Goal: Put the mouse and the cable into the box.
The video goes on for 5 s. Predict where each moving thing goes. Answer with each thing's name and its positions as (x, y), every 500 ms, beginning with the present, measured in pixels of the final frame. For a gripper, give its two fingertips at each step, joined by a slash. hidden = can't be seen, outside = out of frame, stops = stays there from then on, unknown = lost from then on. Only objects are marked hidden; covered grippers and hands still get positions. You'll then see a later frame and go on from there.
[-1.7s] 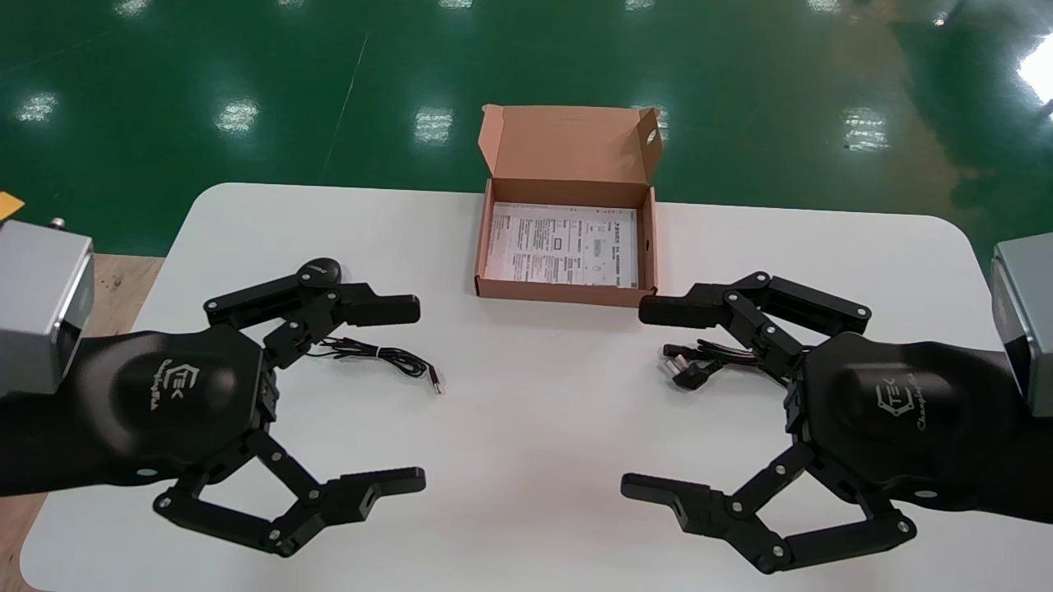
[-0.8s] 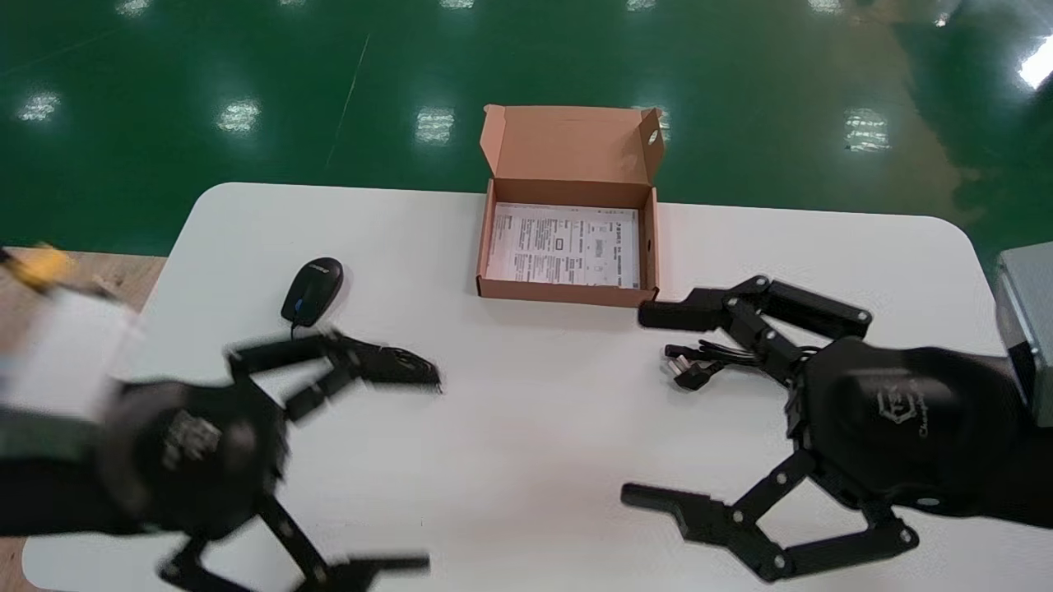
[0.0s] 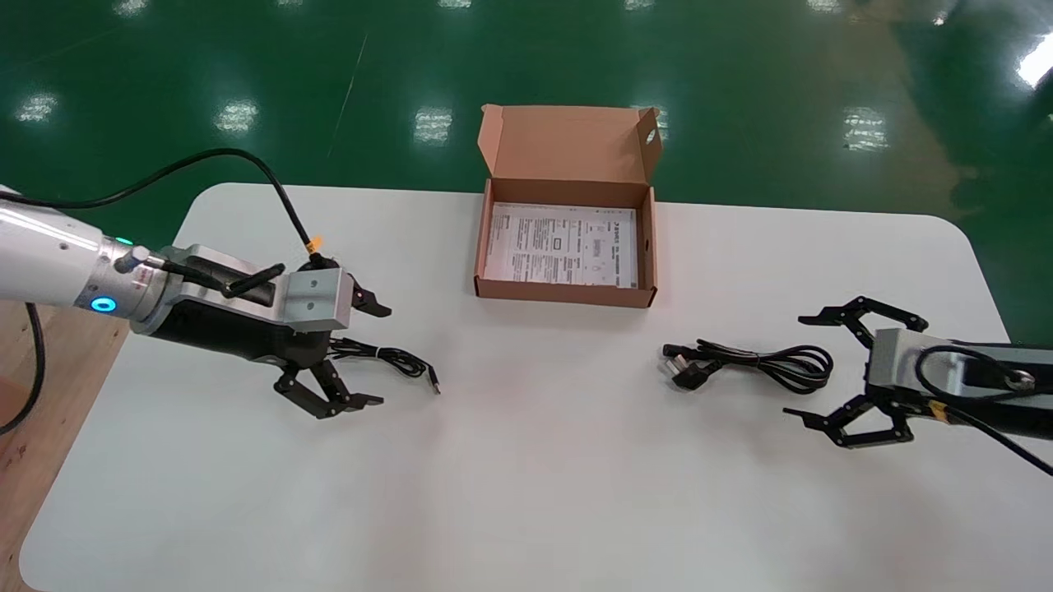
black wired mouse: (313, 291) (313, 291) (313, 291) (313, 291) (313, 291) (313, 291) (310, 289) (290, 187) hidden (331, 5) (359, 41)
bundled black power cable: (749, 365) (749, 365) (749, 365) (749, 365) (748, 359) (746, 346) (749, 311) (668, 203) (581, 172) (576, 193) (592, 202)
robot's left gripper: (375, 394)/(385, 325) (355, 380)/(364, 317) (356, 381)/(365, 320) (359, 378)/(367, 323) (365, 368)/(370, 334) (369, 357)/(370, 346) (356, 323)/(357, 318) (281, 117)/(281, 111) outside outside outside
robot's right gripper: (789, 387)/(802, 317) (771, 371)/(784, 308) (765, 365)/(779, 305) (764, 362)/(777, 306) (762, 352)/(771, 315) (763, 340)/(766, 327) (764, 318)/(766, 311) (699, 178)/(702, 171) (592, 175)/(593, 168) (597, 190)/(598, 184) (606, 188)/(608, 177)

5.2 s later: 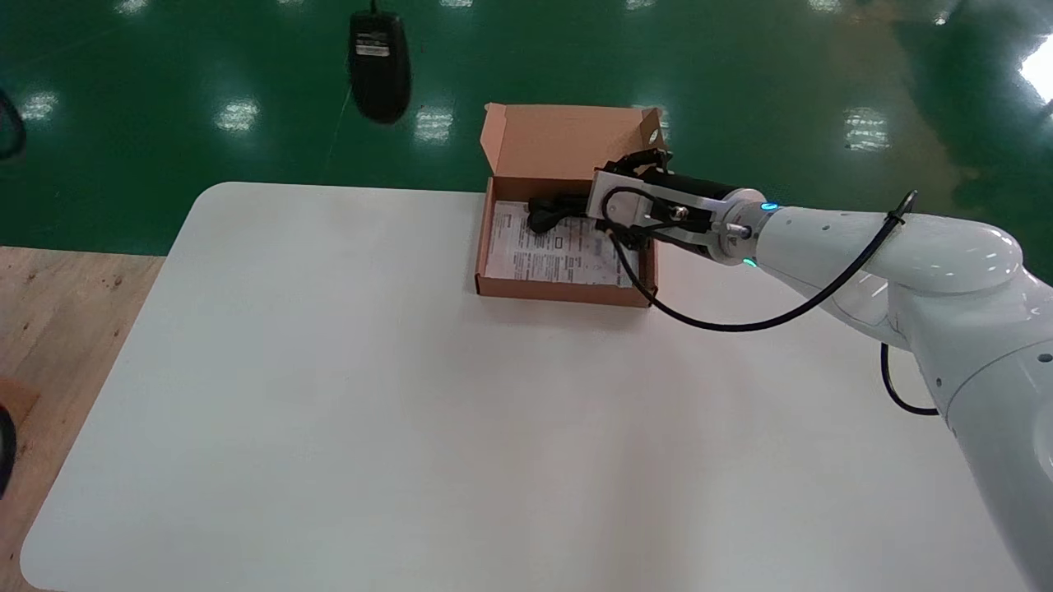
black wired mouse: (378, 66) (589, 63) (520, 164) (495, 231) (536, 245) (533, 248) (520, 247) stops
robot's left gripper: outside outside (591, 117)/(590, 111) (608, 153)/(607, 148) (612, 178)/(610, 174) (573, 194)/(570, 191) (572, 197)/(566, 191) (578, 208)/(559, 186) (560, 223)/(525, 179) (510, 270)/(477, 197) (439, 399)/(425, 283)
robot's right gripper: (625, 169)/(630, 152) (786, 84)/(818, 41) (913, 128)/(971, 67) (930, 150)/(990, 85) (940, 153)/(1000, 88) (944, 162)/(1003, 97) (944, 165)/(1005, 101) (885, 150)/(947, 88) (802, 147)/(862, 85) (726, 192)/(776, 121) (662, 343)/(688, 239)

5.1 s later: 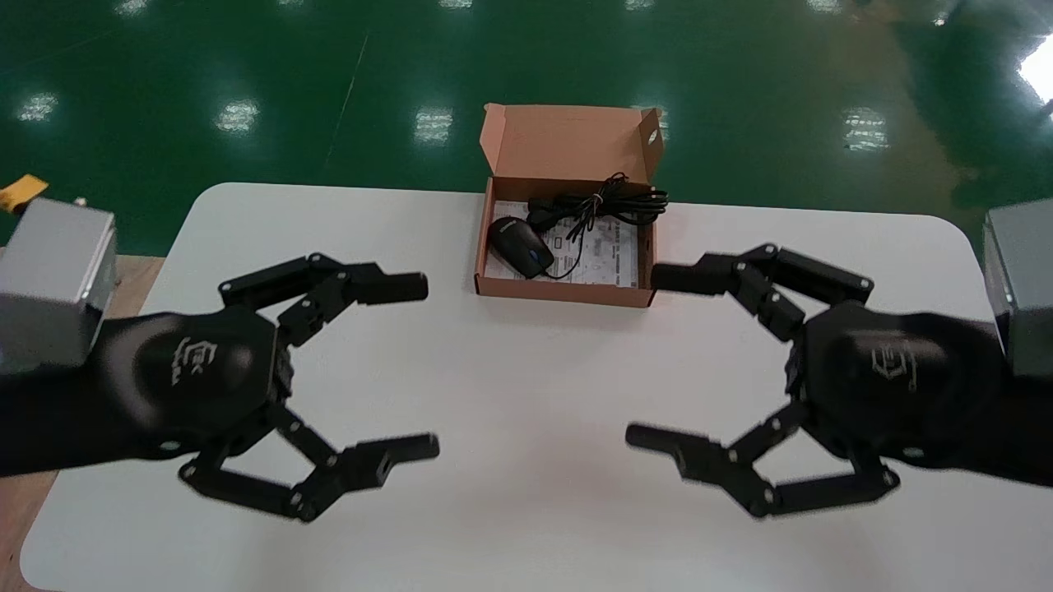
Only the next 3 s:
robot's left gripper: (424, 435)/(415, 308) (397, 502)/(399, 357) (404, 485)/(403, 344) stops
robot's right gripper: (655, 391)/(674, 275) (648, 488)/(654, 344) (649, 462)/(658, 327) (649, 455)/(659, 322) stops

